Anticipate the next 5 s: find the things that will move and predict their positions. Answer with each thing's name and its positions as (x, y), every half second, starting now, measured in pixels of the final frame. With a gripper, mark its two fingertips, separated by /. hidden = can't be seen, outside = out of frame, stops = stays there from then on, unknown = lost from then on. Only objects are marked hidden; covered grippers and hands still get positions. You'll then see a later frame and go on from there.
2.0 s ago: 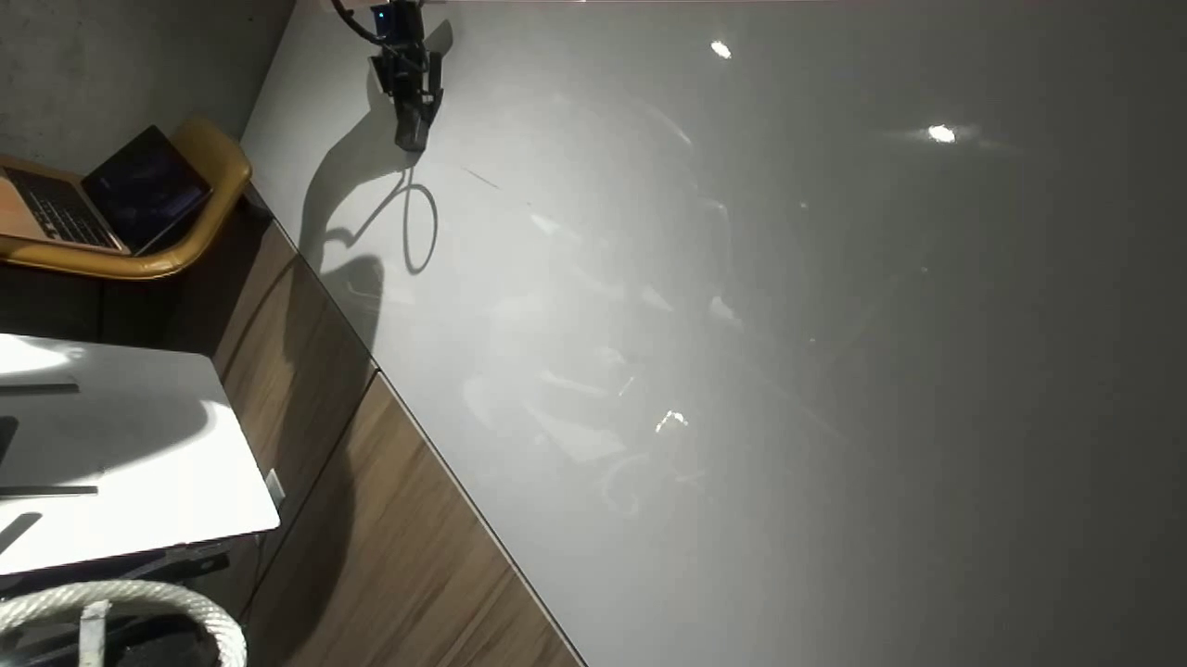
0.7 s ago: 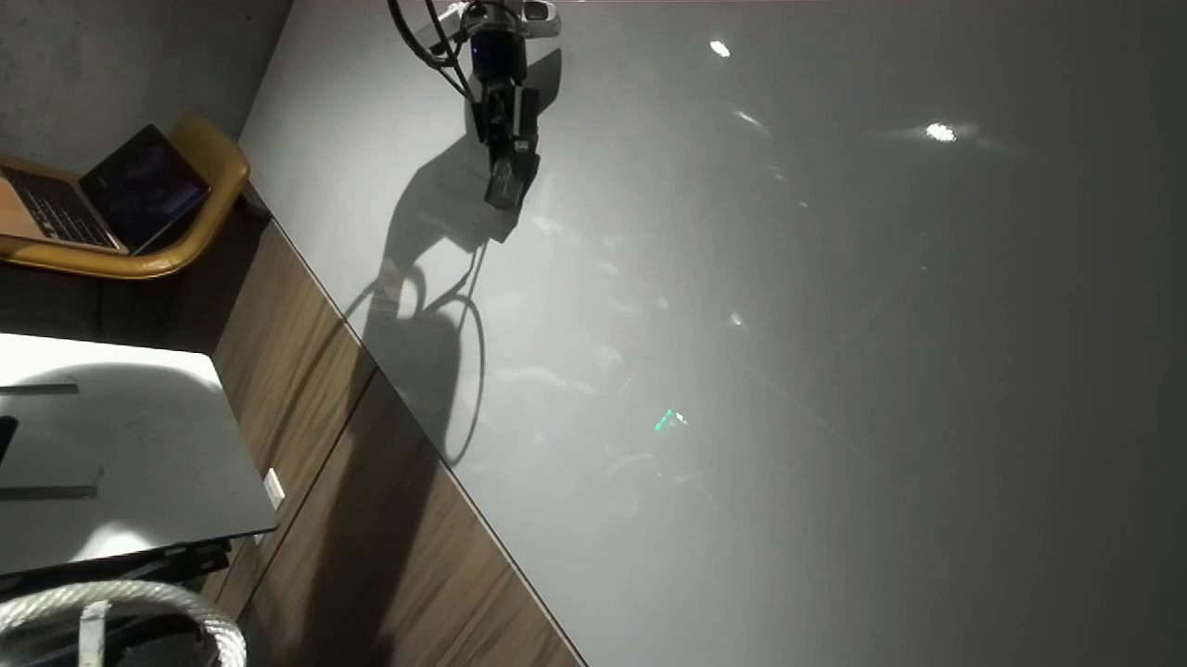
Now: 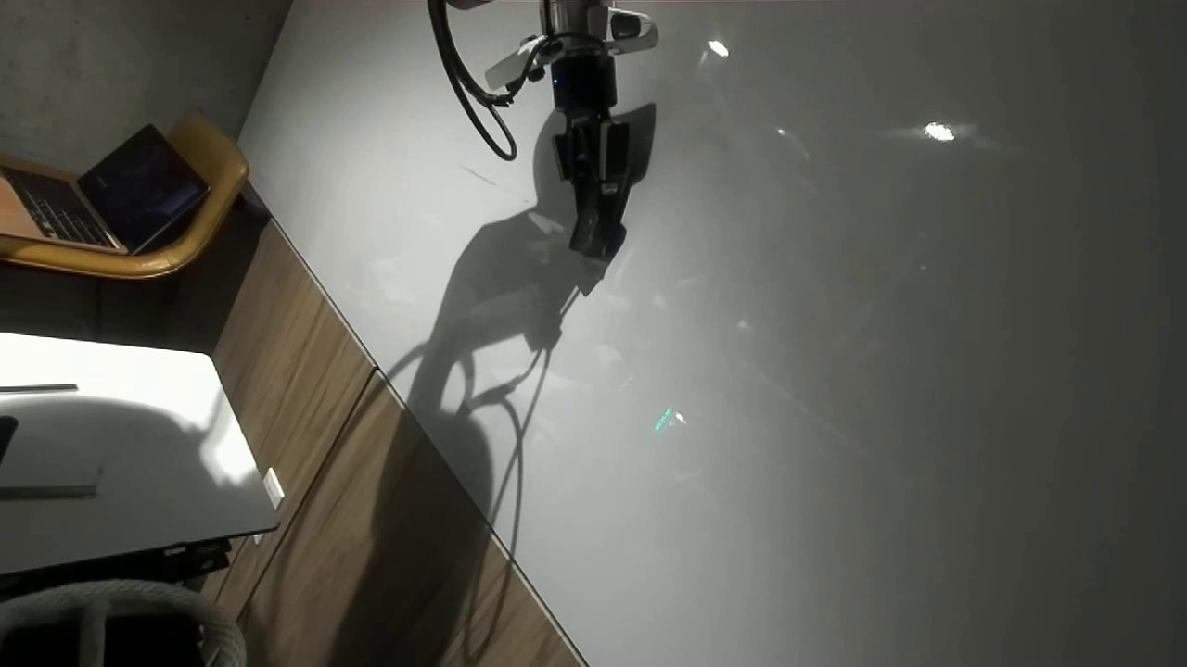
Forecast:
black whiteboard eraser: (597, 217) (569, 208) (544, 184) (494, 152) (441, 148) (436, 152) (488, 173) (509, 230) (378, 279) (225, 321) (189, 362)
gripper: (607, 214)/(587, 214) (579, 209)/(560, 207) (561, 184)/(538, 184) (510, 150)/(488, 150) (455, 153)/(434, 151) (448, 157)/(428, 155) (498, 173)/(477, 174) (543, 229)/(521, 229) (392, 289)/(376, 281) (207, 336)/(203, 318) (179, 383)/(168, 359)

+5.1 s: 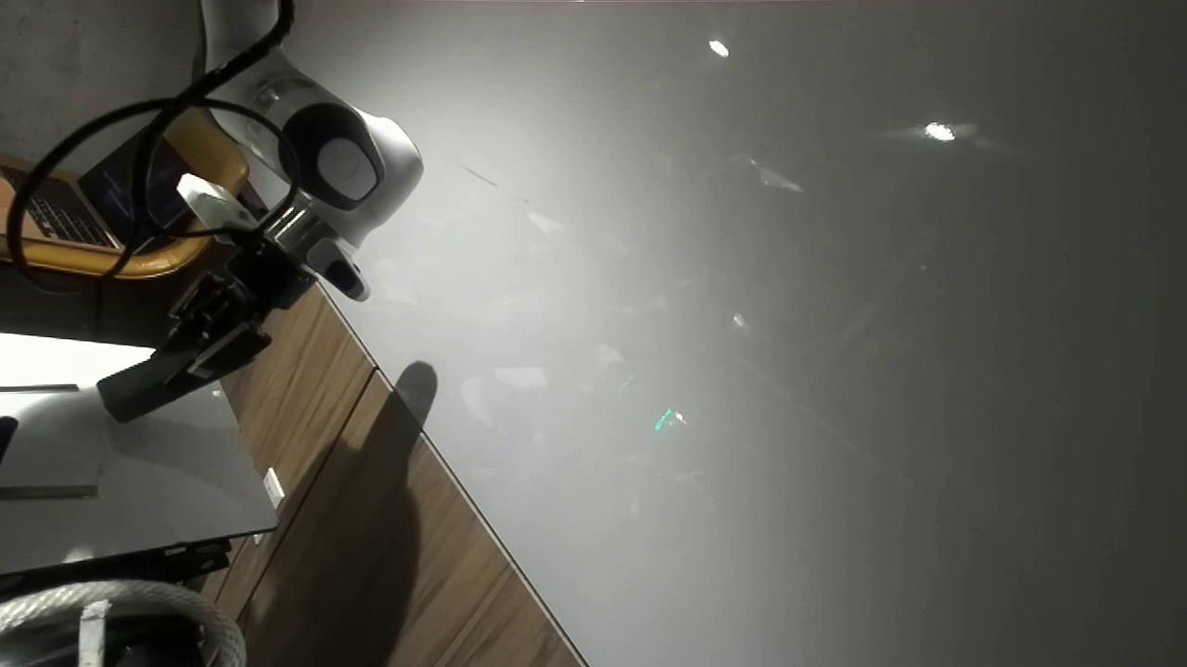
black whiteboard eraser: (180, 372) (201, 386) (230, 395) (223, 413) (218, 408) (208, 405) (208, 422) stops
gripper: (175, 390)/(162, 366) (201, 405)/(183, 382) (227, 409)/(209, 386) (217, 434)/(205, 410) (208, 428)/(199, 404) (201, 418)/(190, 395) (195, 431)/(179, 397) (187, 445)/(169, 404) (185, 451)/(164, 411) (173, 460)/(150, 419) (186, 381)/(152, 349)

